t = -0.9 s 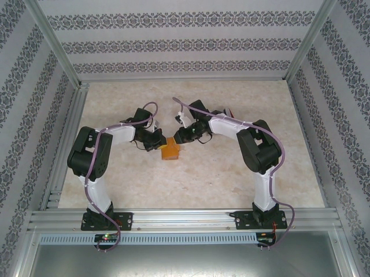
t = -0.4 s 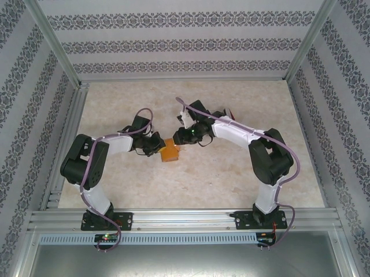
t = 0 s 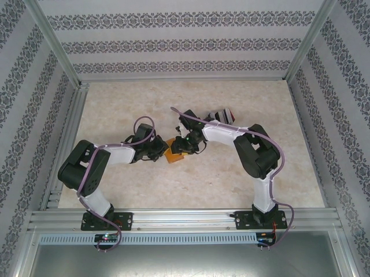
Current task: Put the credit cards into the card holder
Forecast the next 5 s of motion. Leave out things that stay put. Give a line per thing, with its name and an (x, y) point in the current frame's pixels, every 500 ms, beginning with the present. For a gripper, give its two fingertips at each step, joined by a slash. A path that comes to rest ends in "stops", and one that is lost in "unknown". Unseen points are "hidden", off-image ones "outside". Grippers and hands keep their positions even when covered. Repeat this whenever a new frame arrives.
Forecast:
robot's left gripper: (168, 149)/(168, 149) (167, 152)/(170, 148) (142, 146)/(145, 142) (140, 152)/(144, 148) (141, 153)/(144, 149) (141, 154)/(145, 149) (156, 157)/(159, 155) (167, 155)/(170, 152) stops
robot's right gripper: (174, 153)/(181, 154) (180, 142)/(186, 142) (167, 139)/(173, 136) (172, 141)/(177, 137) (172, 141)/(177, 137) (173, 140)/(175, 139) (176, 138)/(177, 138) (177, 143)/(177, 143) (177, 144)/(178, 143) stops

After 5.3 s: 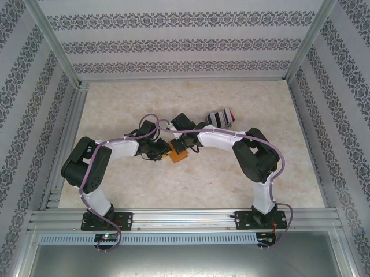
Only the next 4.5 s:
robot's left gripper: (167, 154)/(170, 152) (167, 154)/(170, 152) (167, 154)/(170, 152) (168, 155)/(171, 152) (167, 154)/(171, 152) (148, 127)/(157, 123) (102, 127)/(119, 119) (101, 136)/(121, 132) (111, 132)/(130, 132) (112, 132)/(131, 132)
robot's right gripper: (177, 146)/(177, 146) (177, 147)/(177, 147) (177, 149)/(177, 148) (177, 152)/(178, 151) (177, 152)/(181, 150) (186, 147)/(194, 143) (243, 123)/(259, 125) (251, 130)/(269, 134) (244, 128)/(263, 130) (243, 126)/(263, 128)

